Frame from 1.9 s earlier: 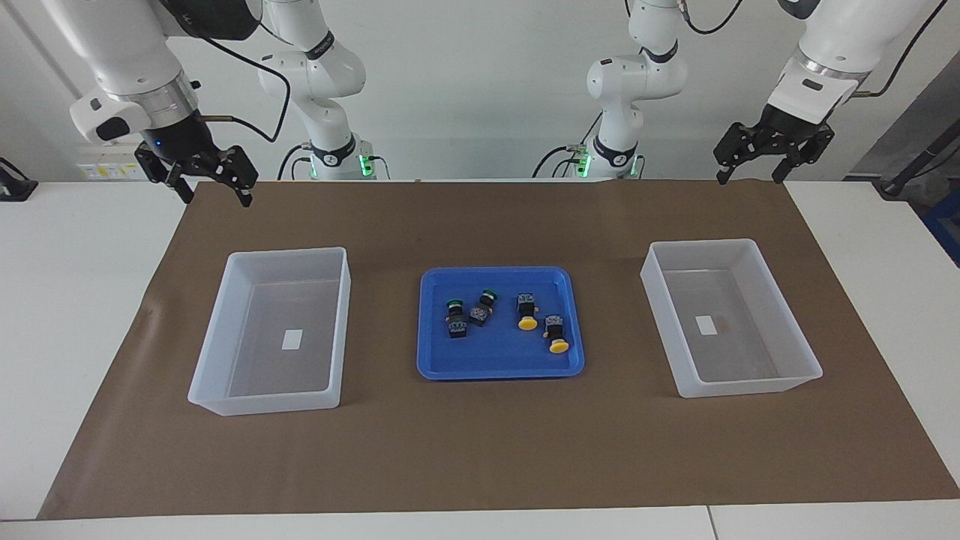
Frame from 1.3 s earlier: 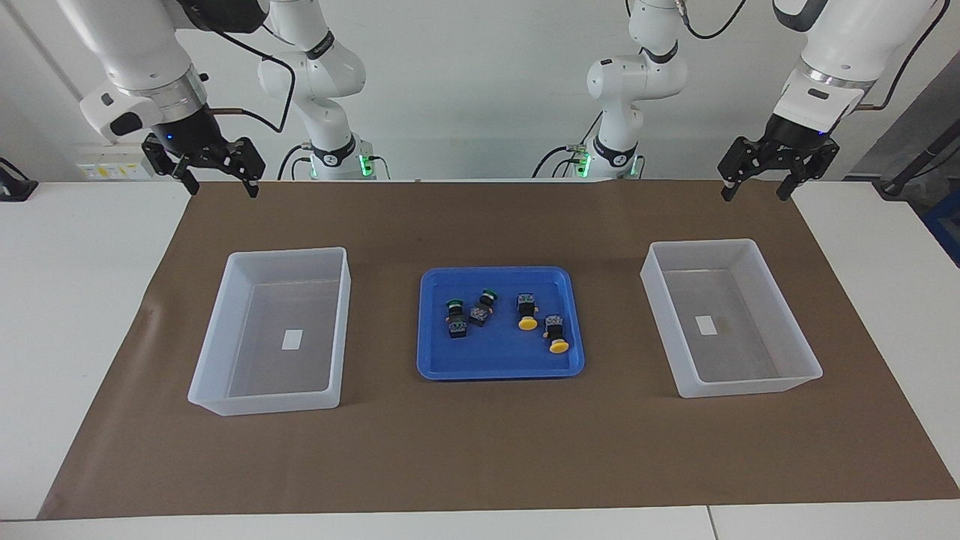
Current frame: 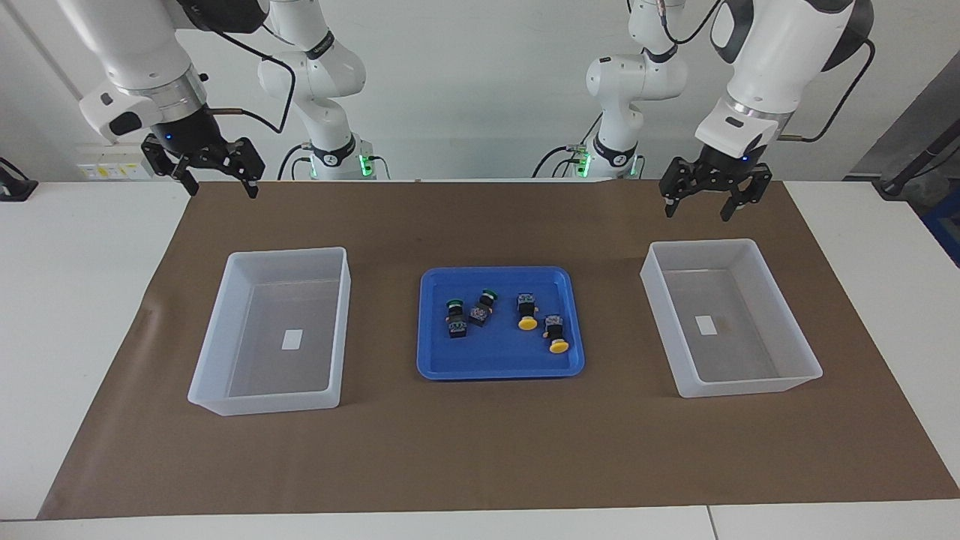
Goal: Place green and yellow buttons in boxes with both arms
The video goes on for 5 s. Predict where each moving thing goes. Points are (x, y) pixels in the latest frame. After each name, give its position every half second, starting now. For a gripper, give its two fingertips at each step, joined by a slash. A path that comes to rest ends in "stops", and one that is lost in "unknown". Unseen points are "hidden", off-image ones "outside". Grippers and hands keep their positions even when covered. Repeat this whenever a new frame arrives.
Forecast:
yellow push button: (526, 312) (526, 312) (526, 312) (526, 312) (526, 312) (539, 304) (604, 296) (717, 307) (733, 317) (727, 358) (722, 363)
robot's left gripper: (671, 214)/(723, 217) (601, 257)/(648, 263) (551, 281)/(594, 286) (523, 296)/(562, 300) (510, 302)/(542, 305) (521, 303)/(537, 303) (587, 286)/(605, 285) (700, 297)/(719, 296) (729, 321)/(748, 321) (714, 351)/(732, 351) (706, 355)/(730, 355)
robot's right gripper: (196, 191)/(252, 194) (197, 193)/(252, 195) (197, 190)/(252, 193) (197, 190)/(253, 193) (196, 190)/(251, 193) (196, 190)/(251, 193) (235, 200)/(291, 202) (348, 261)/(397, 261) (428, 310)/(471, 308) (434, 320)/(475, 319) (439, 321)/(472, 321)

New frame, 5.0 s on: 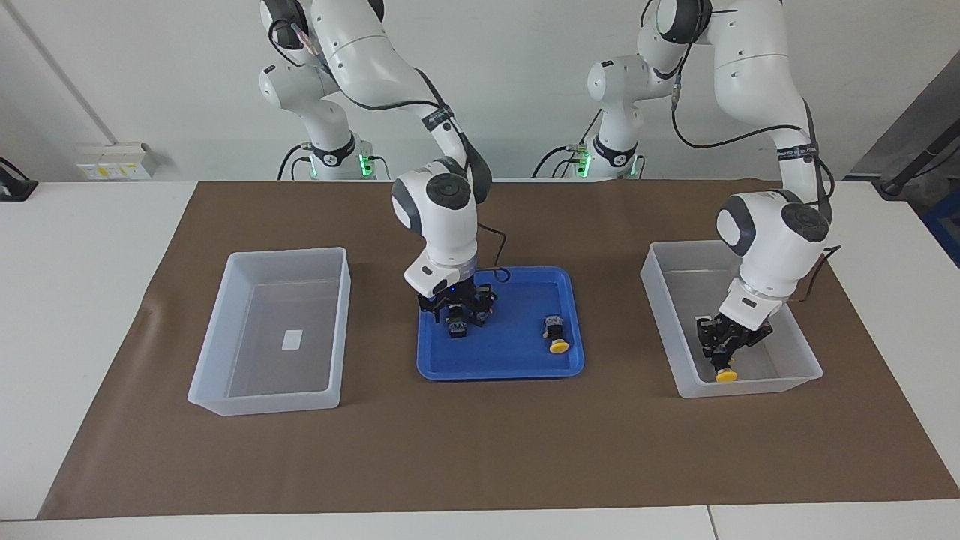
yellow push button: (555, 334) (555, 334) (555, 334) (555, 334) (555, 334) (555, 334) (555, 334) (555, 334) (575, 334) (622, 332) (706, 326)
robot's left gripper: (706, 355)/(730, 355) (717, 348)/(762, 348) (702, 311)/(750, 312) (616, 304)/(662, 306) (567, 306)/(610, 305) (534, 322)/(574, 319) (531, 326)/(563, 325) (538, 328)/(555, 327) (560, 328)/(577, 326) (635, 316)/(654, 313) (704, 316)/(725, 315)

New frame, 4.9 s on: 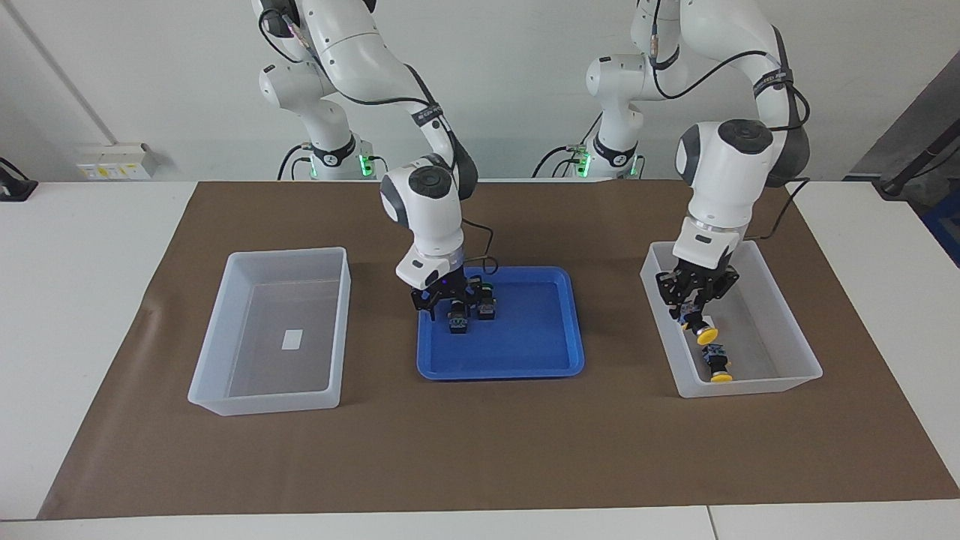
green push button: (458, 315) (452, 315) (447, 315) (390, 318) (250, 340) (264, 346) (279, 351) stops
green push button: (486, 301) (486, 301) (486, 301) (486, 301) (486, 301) (486, 301) (486, 301) (486, 301) (486, 301) (486, 301) (443, 304)
yellow push button: (699, 326) (723, 328) (746, 331) (736, 342) (723, 335) stops
robot's left gripper: (686, 316)/(706, 314) (728, 317)/(748, 316) (721, 329)/(740, 331) (708, 327)/(726, 328) (698, 319)/(740, 323) (714, 289)/(761, 291) (713, 248)/(766, 250) (724, 223)/(779, 225) (720, 214)/(776, 217) (712, 208)/(768, 212) (718, 197)/(773, 200)
robot's right gripper: (435, 318)/(467, 315) (445, 319)/(462, 317) (393, 317)/(413, 317) (265, 334)/(286, 333) (250, 348)/(270, 347) (253, 351)/(287, 349) (289, 312)/(338, 308) (441, 295)/(486, 292) (467, 308)/(506, 305) (477, 309)/(495, 307) (436, 309)/(456, 309)

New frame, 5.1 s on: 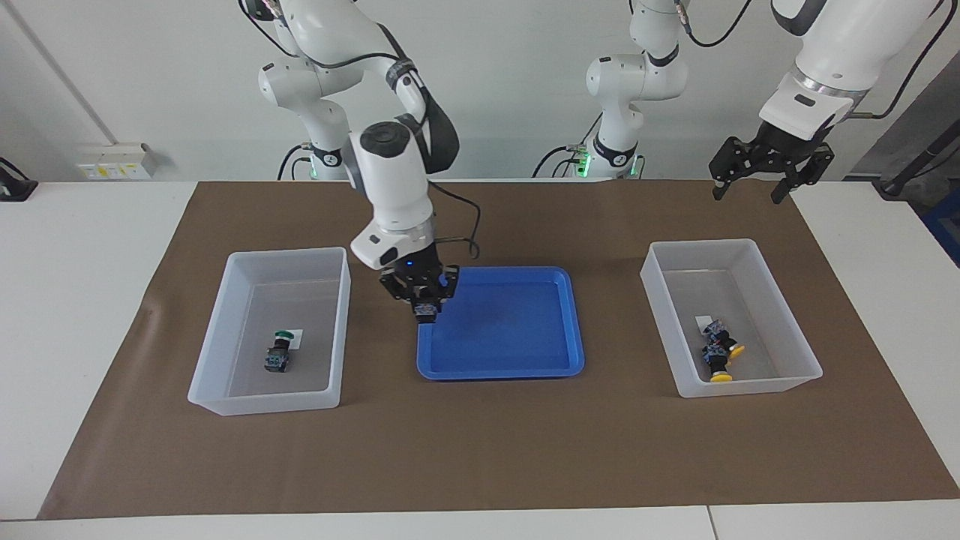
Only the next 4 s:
green push button: (426, 305) (305, 326) stops
robot's right gripper: (392, 313)/(413, 313) (290, 329)/(312, 328) (293, 329)/(313, 328) (270, 328)/(311, 327) (222, 290)/(275, 289) (177, 213)/(232, 215) (175, 185)/(230, 189) (184, 191)/(239, 195) (186, 192)/(241, 195)

